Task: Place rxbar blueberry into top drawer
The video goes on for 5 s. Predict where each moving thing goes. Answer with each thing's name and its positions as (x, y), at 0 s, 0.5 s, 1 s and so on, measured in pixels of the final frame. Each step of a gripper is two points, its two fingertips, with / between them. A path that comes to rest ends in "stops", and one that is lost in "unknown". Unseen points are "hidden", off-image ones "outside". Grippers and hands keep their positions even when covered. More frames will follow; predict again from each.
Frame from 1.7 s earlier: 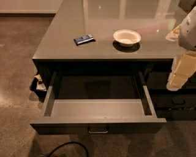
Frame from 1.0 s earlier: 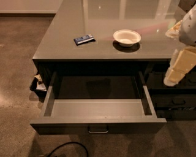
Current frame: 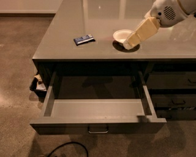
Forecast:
robot gripper: (126, 46)/(138, 28) (124, 45)/(137, 28) (115, 38)/(128, 24) (102, 28)/(116, 19) (94, 24)/(109, 18) (88, 24)/(104, 17) (80, 26)/(98, 17) (74, 29)/(95, 20) (72, 33)/(96, 24) (69, 36)/(96, 27) (68, 39)/(96, 30)

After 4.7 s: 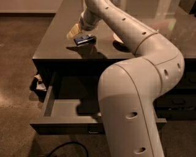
blue rxbar blueberry bar: (85, 40) (85, 40) (85, 40) (84, 40) (83, 40) (81, 40) (81, 39) (84, 38) (89, 40) (96, 49) (102, 62)
robot gripper: (69, 37)/(96, 28) (68, 40)/(95, 31) (68, 42)/(95, 33) (69, 43)/(93, 36) (73, 43)/(91, 36) (75, 42)/(89, 37) (75, 42)/(88, 36) (78, 40)/(89, 35) (83, 42)/(94, 37) (89, 51)/(101, 46) (95, 65)/(106, 59)

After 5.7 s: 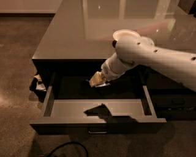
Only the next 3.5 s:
blue rxbar blueberry bar: (98, 82) (94, 86) (94, 89) (95, 91) (96, 92) stops
robot gripper: (92, 85)/(103, 81) (88, 89)/(100, 85) (88, 92)/(101, 88) (89, 94)/(103, 90) (90, 95)/(104, 91) (89, 96)/(104, 92) stops

